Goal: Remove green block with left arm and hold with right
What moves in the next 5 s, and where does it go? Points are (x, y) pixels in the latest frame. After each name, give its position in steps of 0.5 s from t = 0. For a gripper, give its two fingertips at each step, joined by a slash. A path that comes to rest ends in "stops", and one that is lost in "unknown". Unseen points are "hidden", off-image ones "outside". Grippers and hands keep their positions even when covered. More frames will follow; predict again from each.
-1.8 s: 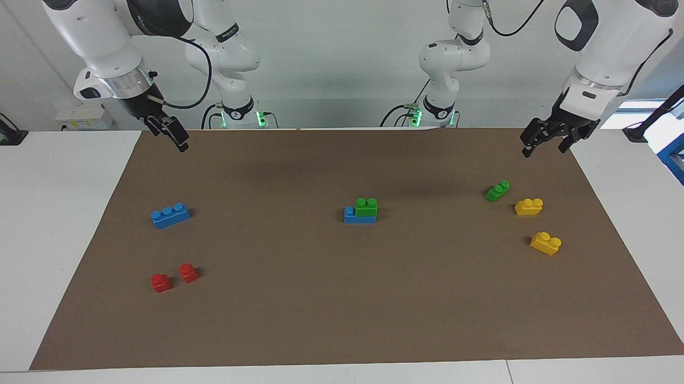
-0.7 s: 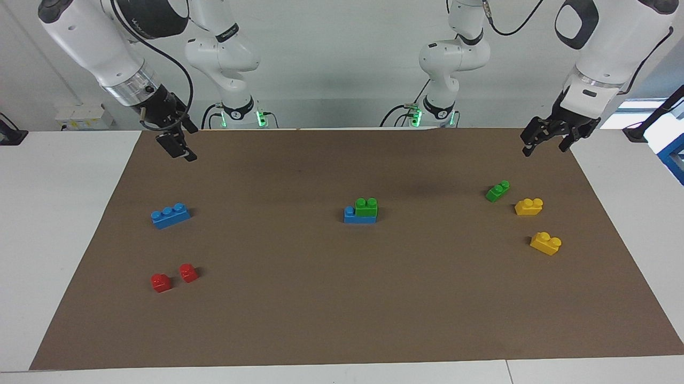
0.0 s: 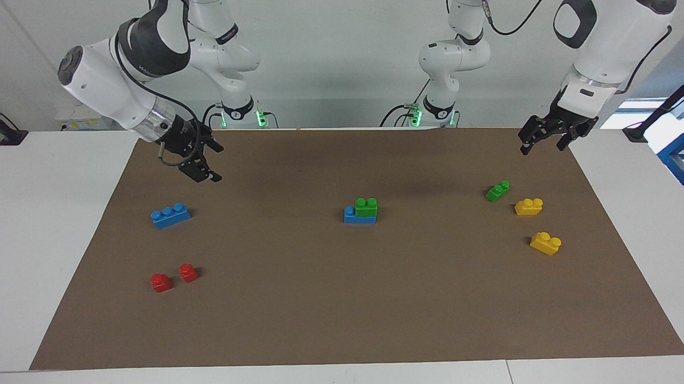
robot's left gripper: (526, 152)/(560, 148) (500, 152)/(528, 144) (441, 156)/(454, 136) (412, 156)/(406, 133) (392, 166)/(383, 143) (377, 188)/(371, 165) (375, 198)/(368, 175) (376, 203)/(369, 180) (378, 209)/(371, 186) (380, 214)/(371, 191) (381, 218)/(372, 195)
robot's right gripper: (221, 151)/(219, 178) (232, 156)/(230, 183) (235, 159)/(234, 185) (233, 167)/(232, 192) (240, 173)/(238, 198) (254, 180)/(253, 204) (268, 182)/(269, 206) (279, 187)/(280, 210) (280, 190)/(281, 213) (287, 191)/(287, 215) (309, 197)/(310, 220)

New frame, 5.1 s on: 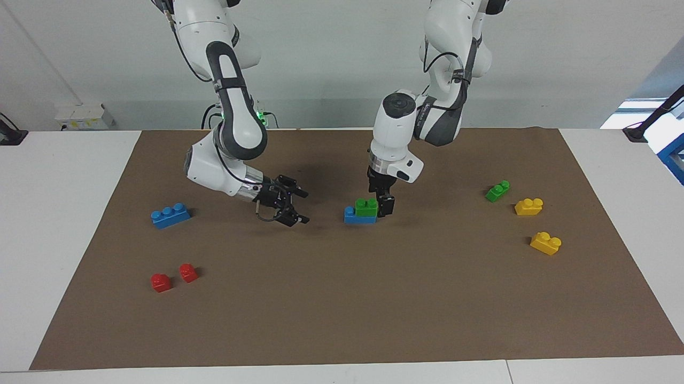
robot's left gripper: (381, 221)/(372, 198) (380, 223)/(371, 201) (380, 224)/(371, 201) (380, 224)/(370, 202) (380, 224)/(370, 202) (380, 224)/(370, 202) (380, 225)/(370, 203) (380, 225)/(370, 203) (383, 227)/(373, 205) (378, 222)/(374, 213) (378, 222)/(374, 214)
robot's right gripper: (315, 197)/(317, 221) (330, 196)/(332, 219) (336, 200)/(338, 223) (341, 203)/(343, 226) (348, 204)/(350, 227) (351, 206)/(352, 229) (352, 208)/(353, 229) (355, 215)/(356, 225) (355, 216)/(356, 224) (354, 221)/(354, 229) (353, 221)/(354, 230)

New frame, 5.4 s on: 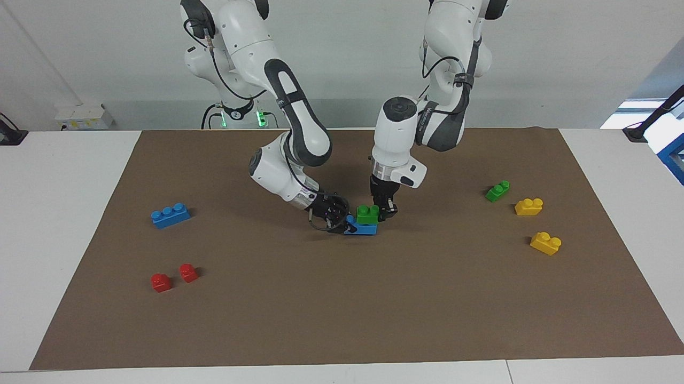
green block: (368, 214) (379, 205) (403, 201) (476, 213) (505, 217) (503, 229) (497, 235) stops
long blue block: (360, 226) (360, 224) (349, 225) (301, 232) (248, 228) (219, 224) (214, 224) stops
robot's left gripper: (381, 221)/(377, 212) (392, 210)/(388, 201) (427, 211)/(423, 202) (498, 221)/(494, 211) (523, 223)/(522, 214) (517, 239)/(515, 230) (510, 246)/(509, 237) (504, 251)/(504, 231) (515, 249)/(516, 225) (535, 224)/(548, 203) (543, 191)/(571, 180)
robot's right gripper: (355, 222)/(355, 230) (356, 220)/(356, 228) (335, 224)/(336, 233) (291, 231)/(292, 240) (239, 225)/(240, 234) (208, 222)/(209, 231) (206, 222)/(208, 231) (208, 224)/(210, 232) (212, 223)/(217, 238) (199, 215)/(207, 236) (176, 203)/(187, 223)

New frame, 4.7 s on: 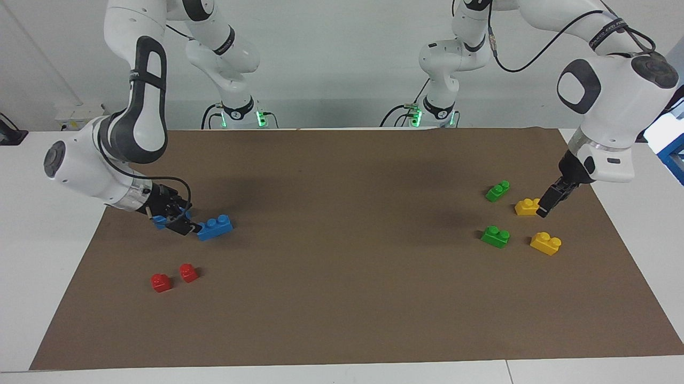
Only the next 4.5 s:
robot's left gripper: (543, 214)/(562, 197) (542, 167)/(575, 160) (521, 140)/(555, 137) (518, 146)/(551, 143) (518, 146)/(551, 142) (520, 146)/(553, 143) stops
robot's right gripper: (190, 208)/(200, 229) (167, 200)/(181, 220) (142, 189)/(169, 199) (171, 165)/(205, 167) (161, 163)/(199, 161) (155, 145)/(193, 144) stops

